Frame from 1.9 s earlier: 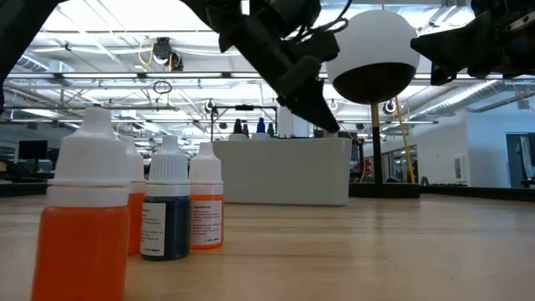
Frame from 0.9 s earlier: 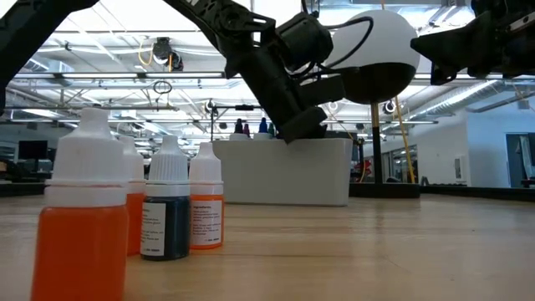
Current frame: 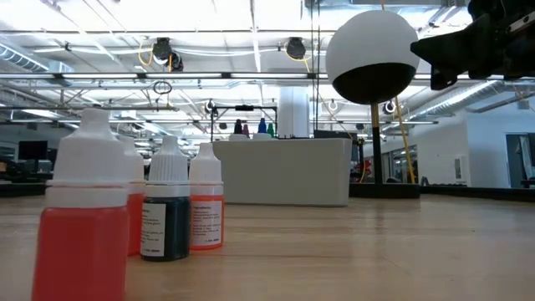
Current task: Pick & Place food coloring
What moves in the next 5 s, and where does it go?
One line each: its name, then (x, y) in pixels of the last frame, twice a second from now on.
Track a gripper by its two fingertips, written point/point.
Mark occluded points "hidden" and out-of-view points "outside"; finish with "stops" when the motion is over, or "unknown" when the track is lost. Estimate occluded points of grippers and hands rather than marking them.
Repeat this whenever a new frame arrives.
orange dropper bottle with label: (206, 197) (206, 197) (206, 197) (206, 197) (206, 197) (206, 197) (206, 197) (206, 197) (206, 197) (206, 197) (211, 185)
robot's left gripper: outside (117, 68)/(116, 68) (93, 41)/(93, 41) (102, 44)/(100, 42) (105, 49)/(98, 46) (105, 39)/(99, 36) stops
robot's right gripper: (421, 49)/(421, 49) (416, 53)/(416, 53) (402, 54)/(402, 54) (348, 26)/(348, 26) outside (186, 16)/(186, 40) (147, 27)/(158, 61) (167, 126)/(175, 134) (177, 151)/(182, 152) (175, 176)/(179, 175) (173, 173)/(176, 172)

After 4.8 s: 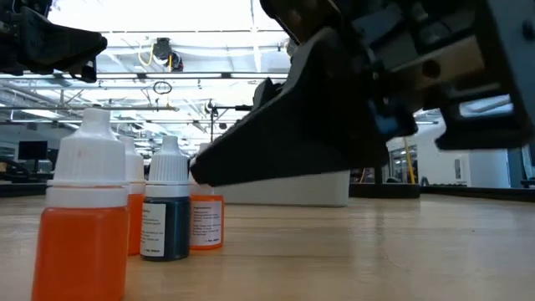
orange dropper bottle with label: (206, 197) (219, 167) (233, 136) (336, 46) (410, 32) (375, 51) (295, 53) hidden hidden hidden hidden
robot's right gripper: (171, 169)/(175, 169) (174, 173)/(174, 173) (189, 119)/(188, 122) (332, 14)/(325, 20) (429, 8)/(424, 14) outside/(414, 5) (293, 34)/(295, 37) (283, 114)/(285, 115) (284, 144)/(286, 144) (283, 159)/(285, 159) (281, 158)/(285, 159)

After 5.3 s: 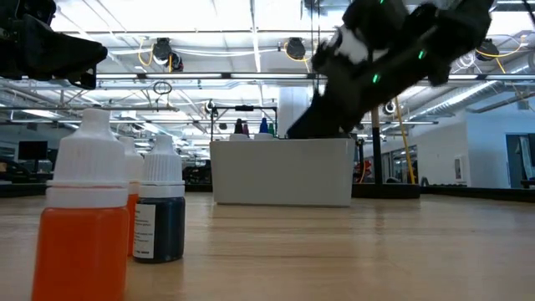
robot's left gripper: (106, 50)/(99, 47) (105, 52)/(99, 48) (105, 52)/(99, 49) (108, 54)/(102, 50) (87, 55)/(87, 55) outside outside (26, 126)/outside outside outside outside
robot's right gripper: (286, 135)/(291, 138) (373, 7)/(372, 10) (436, 7)/(436, 7) (442, 17)/(442, 17) (440, 44)/(440, 44) stops

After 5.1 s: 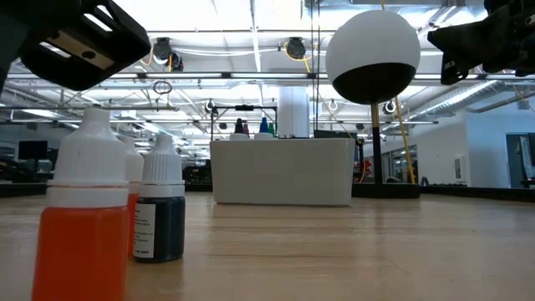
black dropper bottle: hidden (38, 2) hidden (92, 62) (142, 71) (249, 56) (329, 70) hidden hidden hidden hidden
robot's left gripper: outside outside outside (90, 77)/(83, 71) (133, 58)/(129, 51) (269, 11)/(268, 4) (335, 110)/(337, 109) (338, 138)/(340, 137) (344, 150)/(346, 150) (338, 140)/(340, 140) (337, 146)/(339, 146)

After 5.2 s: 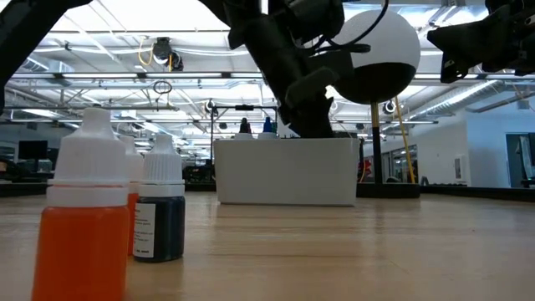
robot's left gripper: (335, 153)/(337, 153) (333, 170)/(335, 171) (335, 166)/(339, 168) (327, 52)/(331, 43) (187, 2)/(186, 2) (121, 75)/(120, 75) (102, 49)/(101, 49) (106, 72)/(105, 71) (100, 84)/(98, 83) (102, 85)/(100, 85) (104, 78)/(103, 78)
robot's right gripper: (439, 46)/(439, 46) (439, 46)/(439, 46) (439, 47)/(439, 47) (439, 47)/(439, 47) (441, 45)/(441, 45) (441, 45)/(441, 45) (438, 60)/(438, 60) (421, 36)/(421, 36) outside outside outside

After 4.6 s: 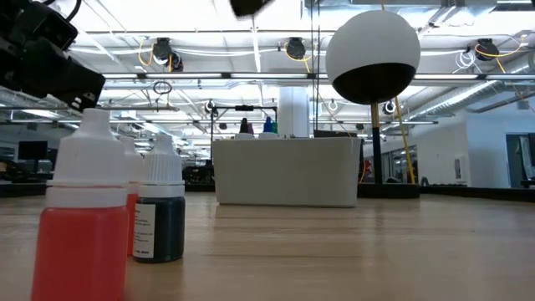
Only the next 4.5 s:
red-orange dropper bottle: (85, 212) (85, 212) (85, 212) (85, 212) (43, 165) hidden (424, 31) (408, 62) (348, 103) (292, 136)
robot's right gripper: outside outside/(14, 5) outside/(25, 143) outside/(37, 172) outside outside outside (420, 50)/(418, 54) (327, 68)/(328, 71) (288, 138)/(290, 139)

